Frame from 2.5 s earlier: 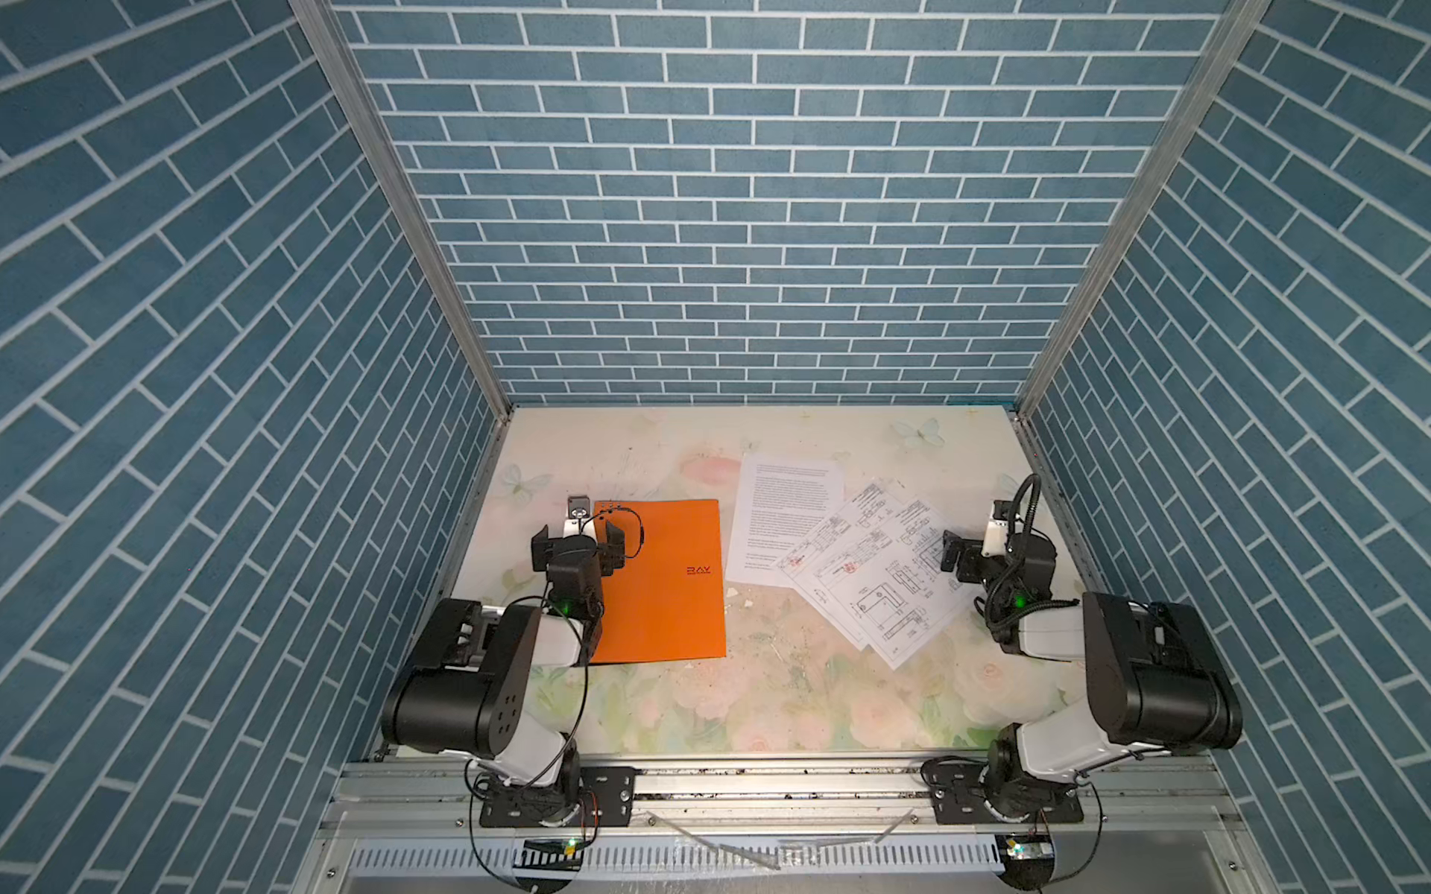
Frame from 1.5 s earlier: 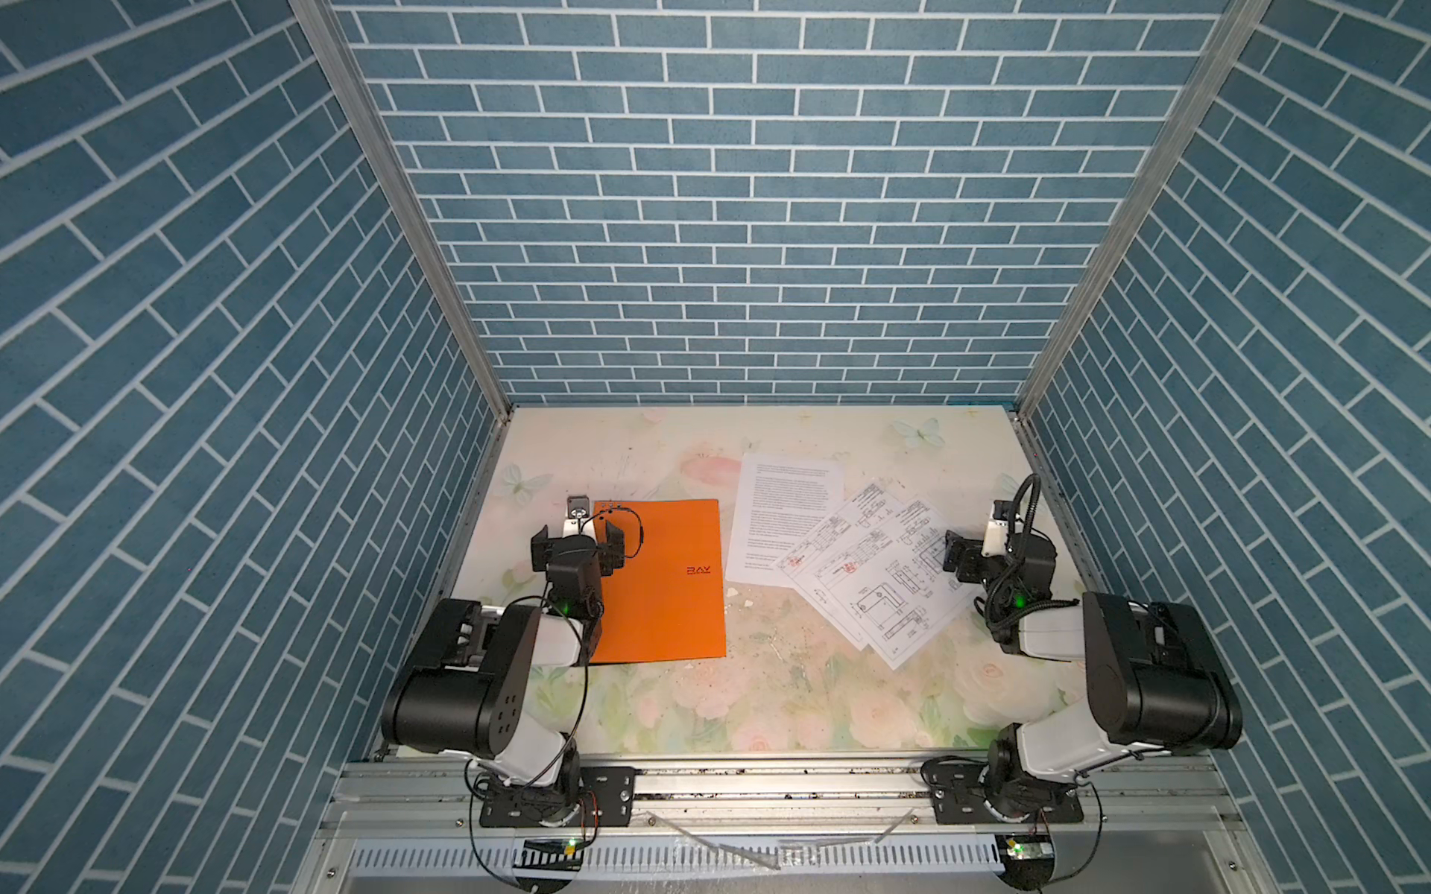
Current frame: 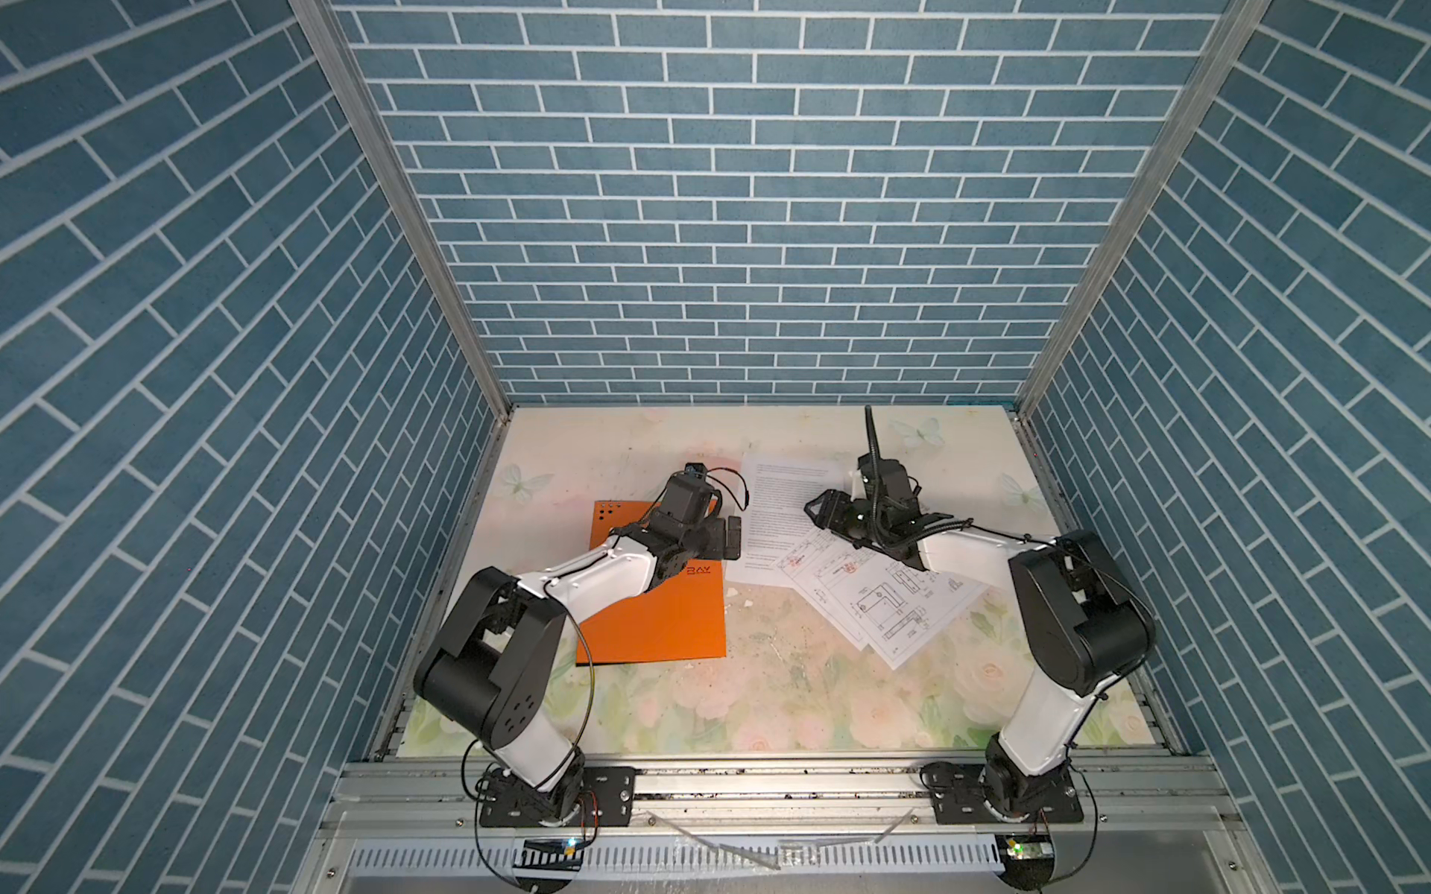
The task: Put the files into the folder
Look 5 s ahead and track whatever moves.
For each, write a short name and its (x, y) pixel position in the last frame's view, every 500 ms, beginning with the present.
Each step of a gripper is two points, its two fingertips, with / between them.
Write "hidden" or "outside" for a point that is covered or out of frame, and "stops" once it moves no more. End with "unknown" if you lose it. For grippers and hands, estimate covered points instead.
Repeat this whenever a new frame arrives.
orange folder with black interior: (655, 579) (655, 579) (655, 579) (655, 579) (655, 579) (655, 579) (655, 579) (656, 578) (664, 573) (677, 563) (680, 561)
white sheet with technical drawings: (901, 583) (901, 583) (904, 587) (914, 597) (932, 612) stops
white sheet with technical drawings: (865, 565) (865, 565) (871, 568) (888, 576) (921, 583) stops
robot's left gripper: (688, 529)/(739, 532) (683, 534)/(734, 536) (684, 537)/(735, 540) (690, 542)/(740, 544) (710, 538)/(758, 541) (714, 543)/(762, 545) (617, 565)/(670, 554) (570, 608)/(623, 586) (600, 603)/(645, 584) (615, 599)/(657, 581) (614, 592)/(655, 576)
robot's right gripper: (807, 506)/(828, 518) (775, 514)/(795, 525) (785, 540)/(807, 550) (809, 567)/(835, 573) (840, 580)/(869, 586) (820, 540)/(849, 547) (785, 530)/(811, 538) (735, 528)/(758, 536) (718, 554)/(740, 562) (740, 562)/(763, 569) (782, 555)/(807, 563)

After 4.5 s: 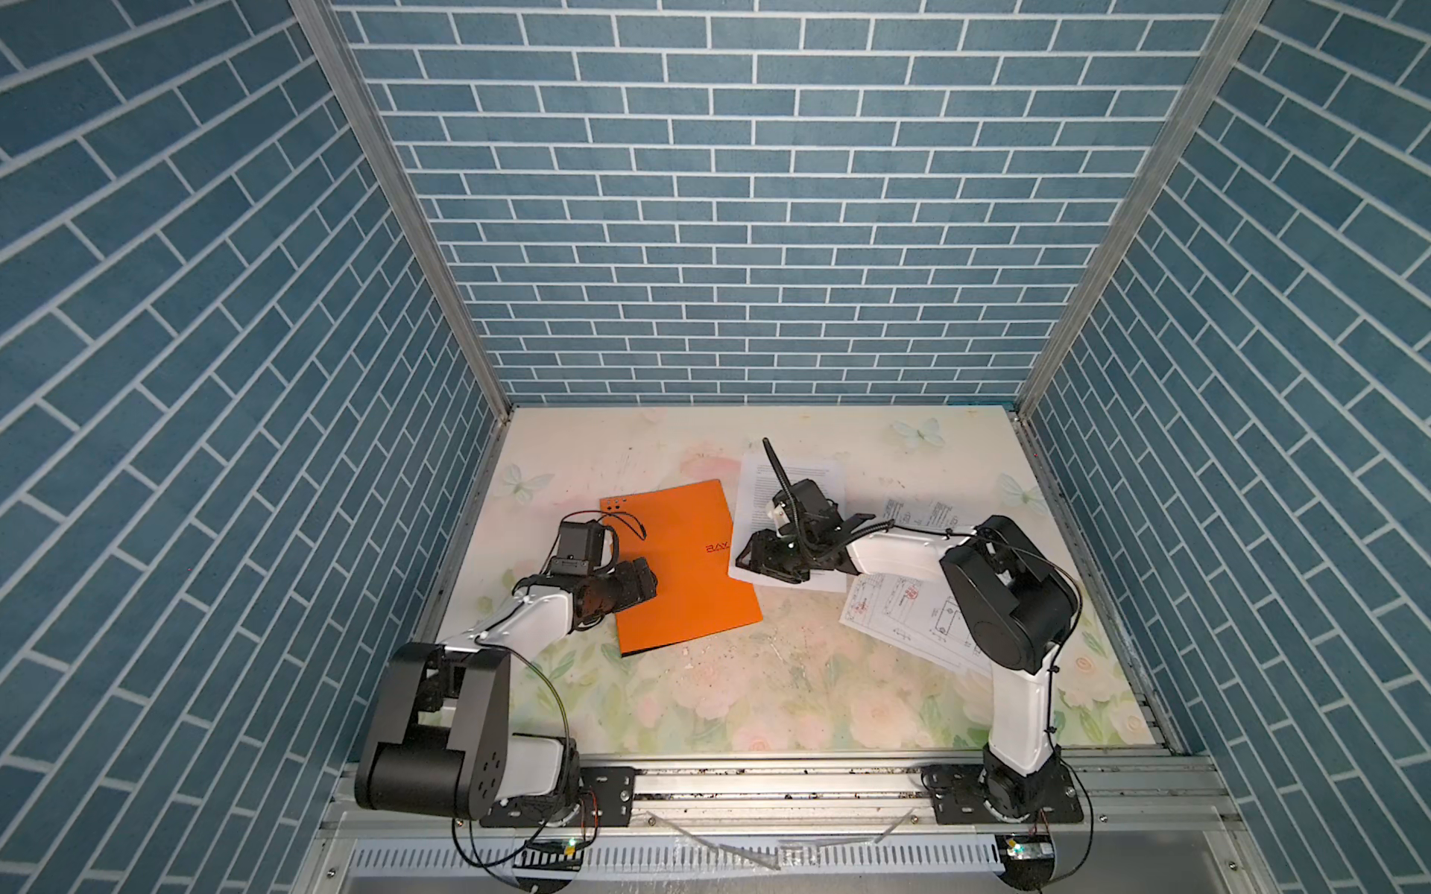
robot's right gripper: (740, 562)/(763, 569) (782, 555)/(807, 563) (785, 559)/(812, 566) (746, 537)/(773, 544) (726, 548)/(751, 554) (724, 549)/(749, 556) (728, 551)/(750, 561) (730, 543)/(748, 553) (736, 547)/(755, 559) (740, 553)/(760, 566) (743, 564)/(764, 576)

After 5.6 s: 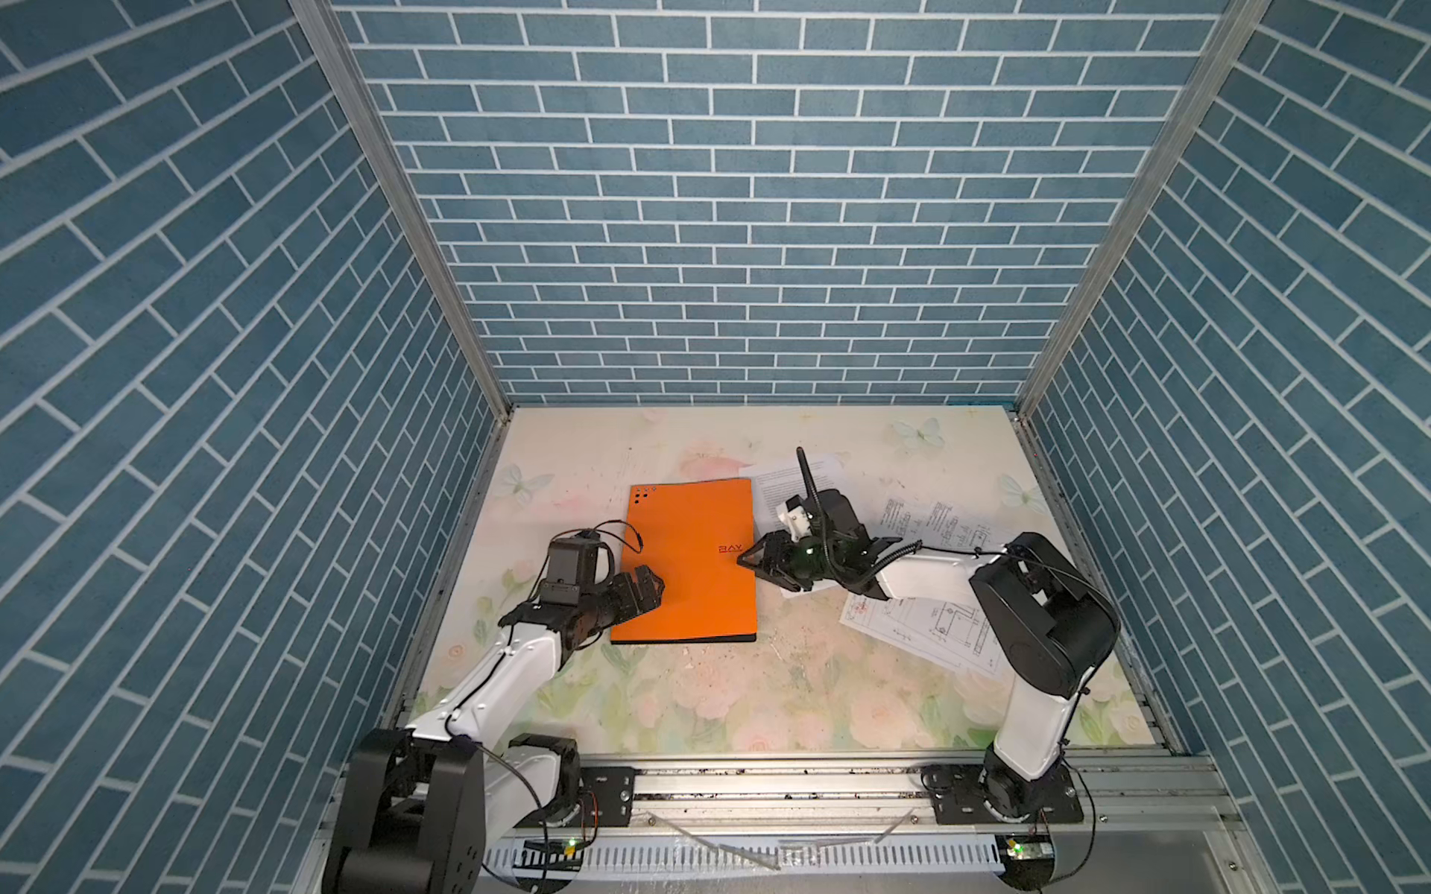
robot's left gripper: (618, 606)/(664, 585) (636, 618)/(681, 604) (647, 604)/(690, 592) (643, 610)/(687, 598) (638, 646)/(679, 622) (651, 656)/(681, 626) (662, 644)/(685, 617) (651, 645)/(676, 615) (621, 658)/(649, 625) stops
robot's right gripper: (737, 560)/(753, 571) (731, 549)/(740, 558) (723, 563)/(729, 569) (719, 559)/(723, 563) (718, 559)/(723, 563) (719, 558)/(723, 562) (720, 559)/(723, 563) (723, 560)/(732, 568) stops

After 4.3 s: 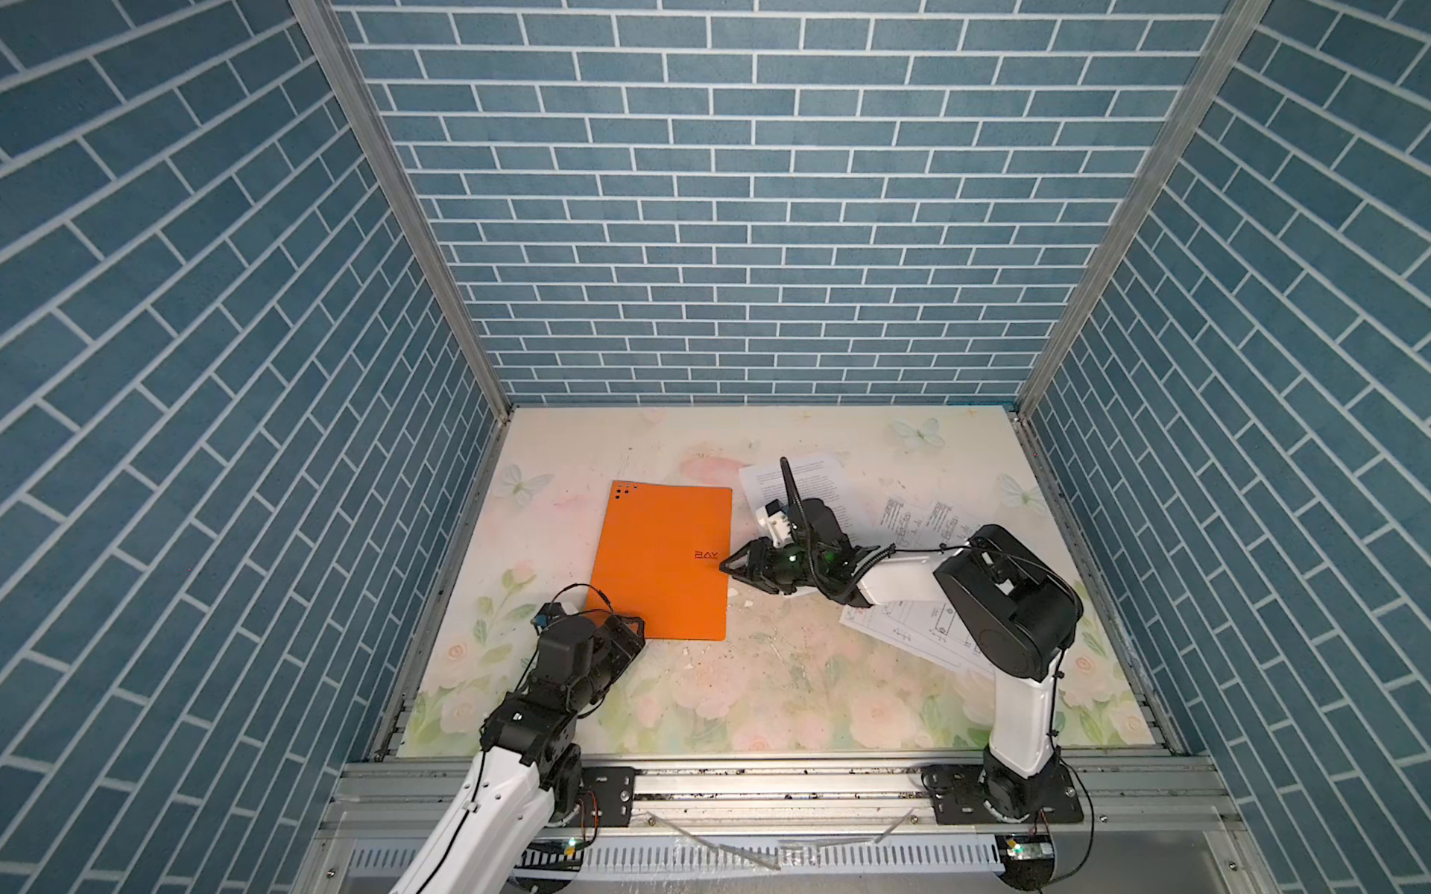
robot's left gripper: (618, 654)/(642, 623) (622, 647)/(643, 622) (621, 642)/(639, 616) (621, 640)/(639, 614) (620, 642)/(638, 613) (619, 646)/(636, 616) (617, 642)/(632, 615) (617, 637)/(629, 614) (618, 631)/(629, 610) (620, 613)/(625, 602) (626, 606)/(627, 603)

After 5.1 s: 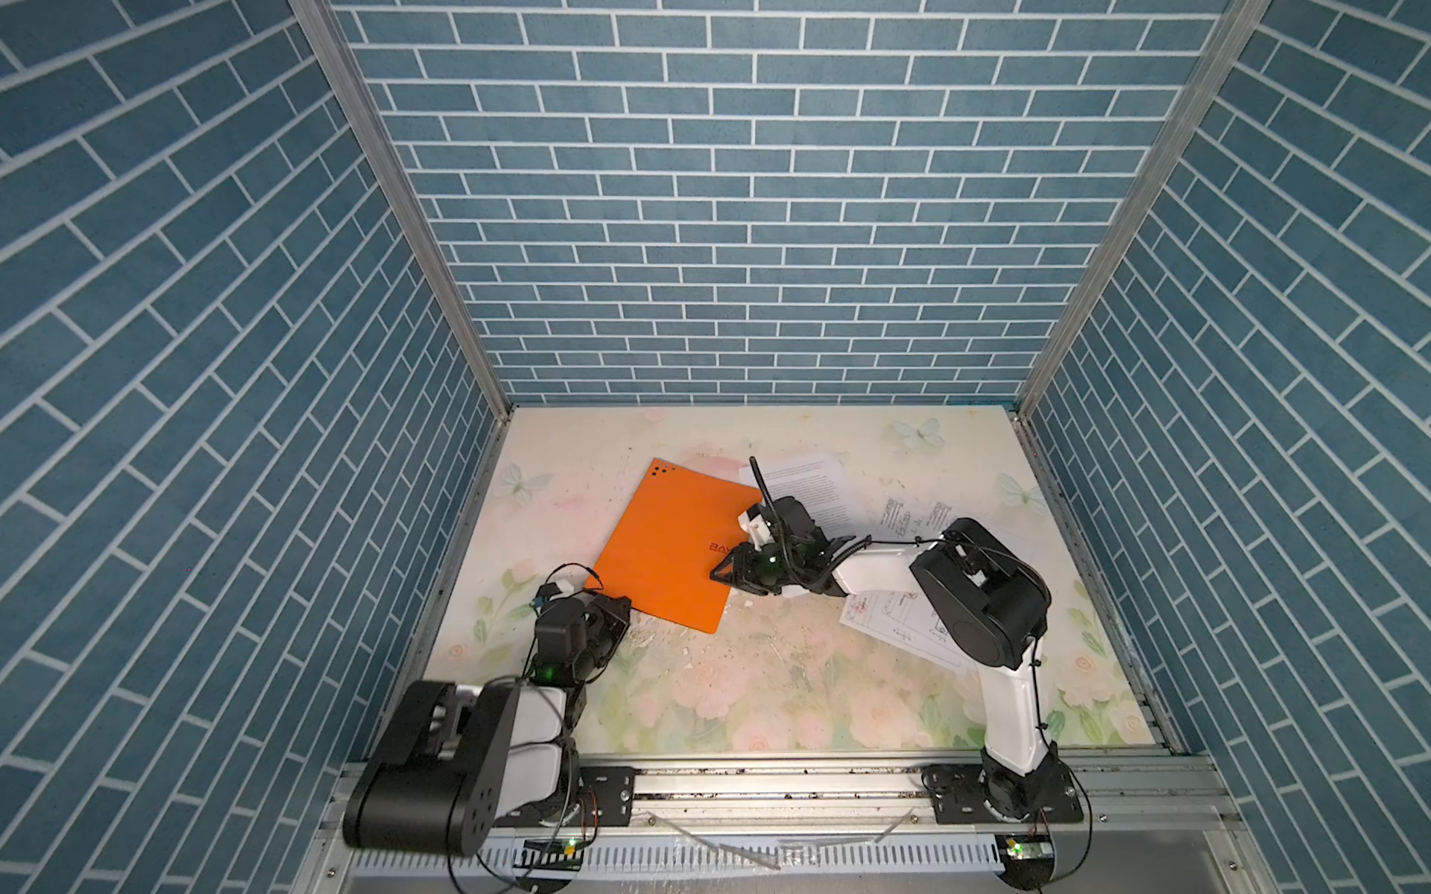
orange folder with black interior: (677, 543) (686, 532) (695, 523) (698, 523) (700, 521) (700, 521) (700, 518) (701, 517) (712, 521) stops
robot's left gripper: (629, 602)/(630, 601) (639, 583)/(640, 582) (650, 567)/(650, 566) (654, 569)/(654, 569) (657, 566)/(657, 565) (658, 567)/(659, 566) (664, 567)/(664, 567) (679, 592)/(687, 575) (679, 569)/(708, 555) (684, 602)/(732, 631) (706, 586)/(739, 616)
robot's right gripper: (711, 577)/(722, 582) (720, 572)/(738, 579) (737, 550)/(755, 559) (736, 549)/(751, 558) (740, 562)/(755, 571) (739, 561)/(752, 568) (746, 551)/(751, 556) (749, 540)/(749, 541) (761, 541)/(761, 541) (763, 531)/(763, 531) (768, 529)/(768, 529)

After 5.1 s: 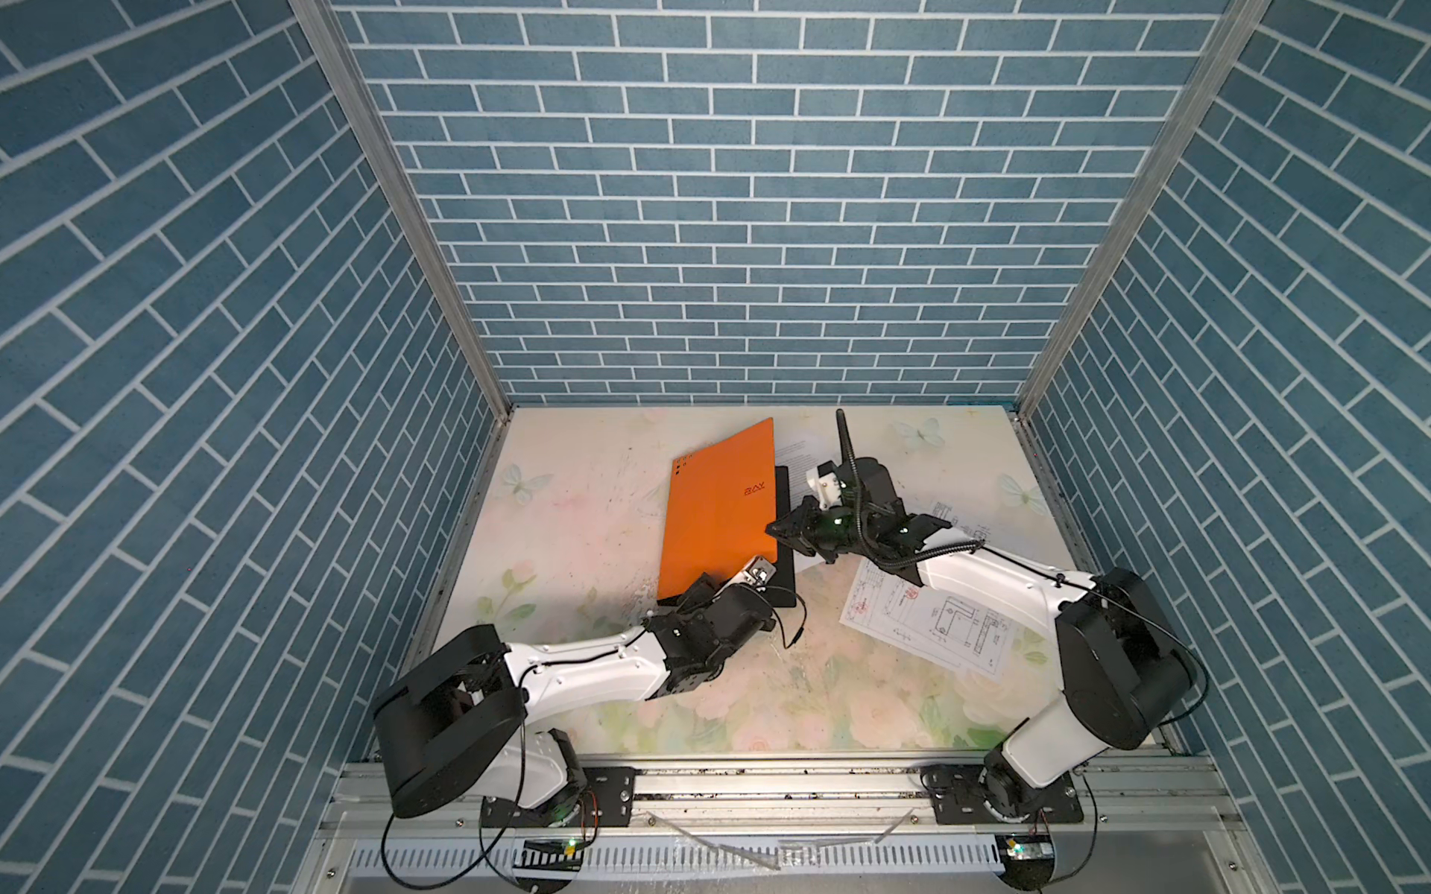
orange folder with black interior: (724, 521) (731, 523) (754, 530) (753, 541) (726, 548) stops
robot's left gripper: (711, 580)/(742, 606) (732, 575)/(735, 577) (729, 568)/(730, 569) (710, 575)/(712, 576) (630, 595)/(660, 586) (620, 591)/(666, 576) (699, 544)/(726, 546) (719, 528)/(730, 529) stops
robot's right gripper: (769, 528)/(769, 528) (773, 530)/(774, 530) (775, 503)/(791, 514) (782, 541)/(802, 553) (784, 566)/(805, 576) stops

